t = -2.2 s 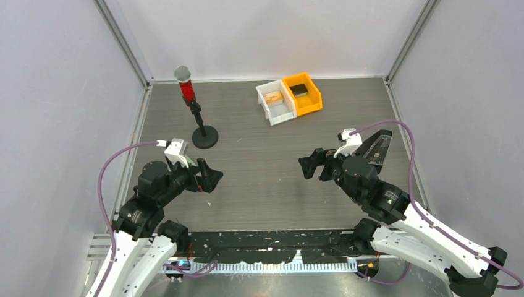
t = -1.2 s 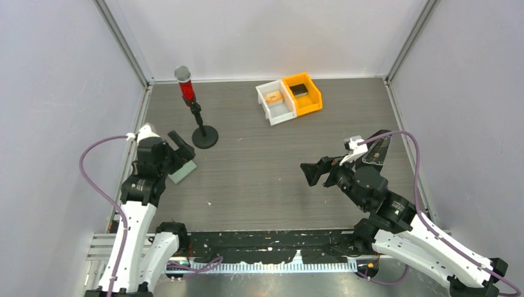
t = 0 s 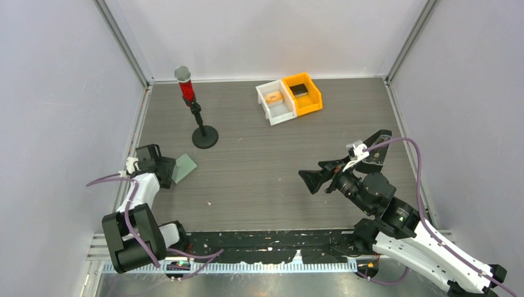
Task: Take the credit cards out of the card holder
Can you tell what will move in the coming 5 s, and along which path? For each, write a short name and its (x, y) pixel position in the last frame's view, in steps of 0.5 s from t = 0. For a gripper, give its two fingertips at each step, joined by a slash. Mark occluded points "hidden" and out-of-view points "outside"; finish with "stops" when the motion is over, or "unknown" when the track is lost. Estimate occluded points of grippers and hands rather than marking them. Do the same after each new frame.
green card holder: (183, 168) (184, 166) (187, 163) (190, 164) (208, 170) (246, 196) (258, 203) stops
robot's left gripper: (170, 179)/(172, 164) (172, 177)/(174, 165) (176, 172)/(176, 170) (178, 172)/(178, 172) (195, 174)/(196, 174) (234, 193)/(234, 193) (247, 197)/(247, 197) (248, 197)/(248, 197) (248, 197)/(248, 197) (246, 196)/(246, 196) (244, 199)/(244, 199)
robot's right gripper: (299, 171)/(318, 162) (299, 170)/(318, 162) (303, 168)/(323, 160) (307, 165)/(328, 158) (302, 166)/(324, 159) (276, 182)/(293, 172) (264, 194)/(276, 182) (259, 197)/(268, 187) (258, 202)/(267, 192) (260, 197)/(265, 193) (270, 194)/(277, 188)

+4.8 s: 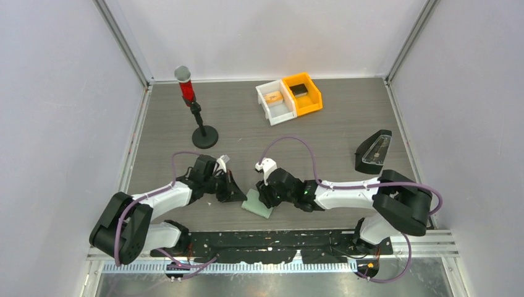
robot's left gripper: (245, 198)/(245, 198) (244, 199)/(244, 199) (244, 199)/(244, 199) (244, 200)/(245, 199) (242, 199)/(242, 199) (240, 194)/(242, 194) (226, 192)/(237, 189) (222, 194)/(236, 190) (228, 195)/(241, 190) (232, 196)/(243, 191) (234, 194)/(246, 189)
robot's right gripper: (261, 197)/(268, 192) (273, 194)/(283, 187) (260, 201)/(267, 192) (256, 204)/(261, 196) (262, 194)/(262, 193) (262, 193)/(263, 193) (263, 196)/(263, 195) (260, 194)/(261, 194) (258, 192)/(259, 191) (264, 190)/(264, 189) (265, 190)/(265, 190)

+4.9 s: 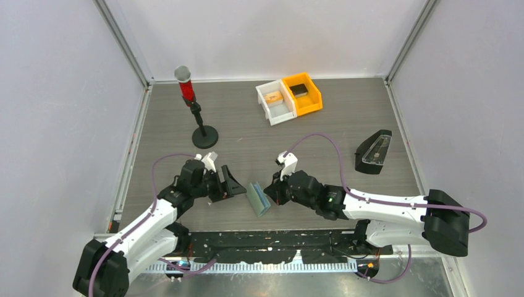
green card holder: (258, 199) (255, 201) (258, 201) (262, 202) (262, 204) (261, 206) (261, 207) stops
robot's left gripper: (233, 195)/(245, 190) (238, 193)/(248, 188) (244, 191)/(244, 191) (244, 193)/(244, 193) (241, 196)/(241, 195) (239, 199)/(239, 199) (239, 200)/(239, 200) (238, 203)/(238, 203) stops
robot's right gripper: (265, 190)/(266, 189) (262, 190)/(263, 189) (276, 187)/(277, 187) (272, 190)/(279, 187) (262, 195)/(276, 190) (262, 201)/(277, 197) (259, 200)/(273, 197) (260, 198)/(275, 195) (258, 200)/(272, 198) (254, 202)/(265, 200) (252, 204)/(258, 203)

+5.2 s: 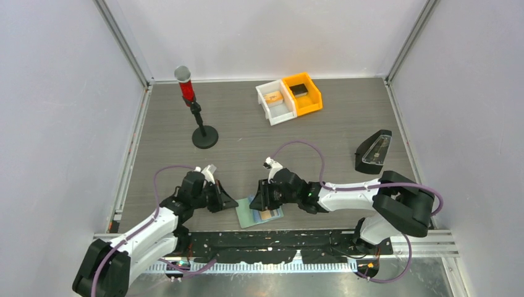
orange credit card: (264, 208) (263, 208) (263, 208) (262, 208) (262, 208) (259, 209) (256, 211) (254, 211) (250, 213) (243, 214) (243, 214)
robot's left gripper: (237, 204)/(237, 204) (235, 205)/(236, 204) (230, 198)/(236, 196) (243, 197)/(246, 196) (243, 207)/(245, 206) (240, 206)/(242, 205) (240, 206)/(242, 205) (239, 205)/(241, 205) (227, 200)/(231, 198) (226, 202)/(232, 200) (232, 208)/(233, 208)
robot's right gripper: (250, 206)/(256, 205) (244, 211)/(251, 209) (251, 207)/(258, 204) (258, 204)/(270, 200) (259, 205)/(272, 200) (258, 206)/(269, 202) (254, 206)/(262, 203) (250, 205)/(256, 203) (246, 206)/(252, 204) stops

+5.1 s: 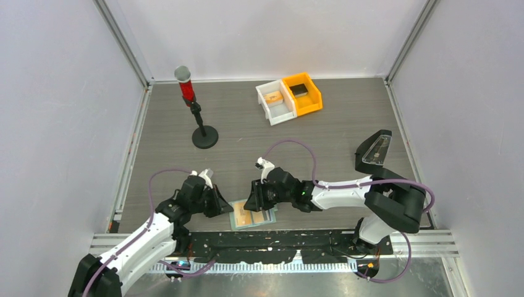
orange credit card: (243, 214) (243, 214) (243, 214) (244, 213) (246, 211) (249, 210) (253, 207) (257, 202) (254, 195) (251, 193) (251, 200)
robot's left gripper: (232, 209)/(232, 208) (231, 210)/(232, 210) (231, 210)/(232, 210) (232, 210)/(232, 210) (232, 209)/(233, 209) (233, 209)/(233, 209) (233, 209)/(233, 208) (231, 202)/(236, 200) (240, 192)/(248, 191) (247, 188)/(248, 188) (249, 194)/(249, 194)
robot's right gripper: (245, 207)/(250, 205) (247, 210)/(252, 208) (246, 210)/(250, 208) (249, 207)/(249, 206) (253, 205)/(253, 205) (254, 204)/(255, 204) (256, 203)/(256, 203) (264, 198)/(264, 198) (260, 190)/(260, 190) (258, 189)/(258, 189) (266, 186)/(269, 182)

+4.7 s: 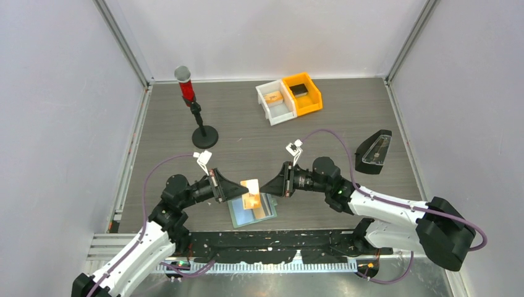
orange credit card: (251, 194) (252, 203) (252, 208) (254, 202) (272, 167) (293, 120) (294, 93) (285, 89) (276, 91) (273, 91) (272, 92)
robot's left gripper: (248, 188)/(248, 188) (251, 199)/(251, 199) (251, 201)/(251, 201) (245, 198)/(251, 200) (220, 188)/(237, 190) (206, 186)/(226, 189) (201, 185)/(221, 190) stops
robot's right gripper: (261, 188)/(262, 188) (264, 188)/(267, 181) (258, 199)/(259, 196) (259, 194)/(259, 193) (279, 166)/(280, 166) (302, 113)/(302, 113) (302, 88)/(302, 88) (291, 85)/(292, 85) (281, 88)/(281, 88) (279, 87)/(279, 87) (277, 89)/(277, 89)

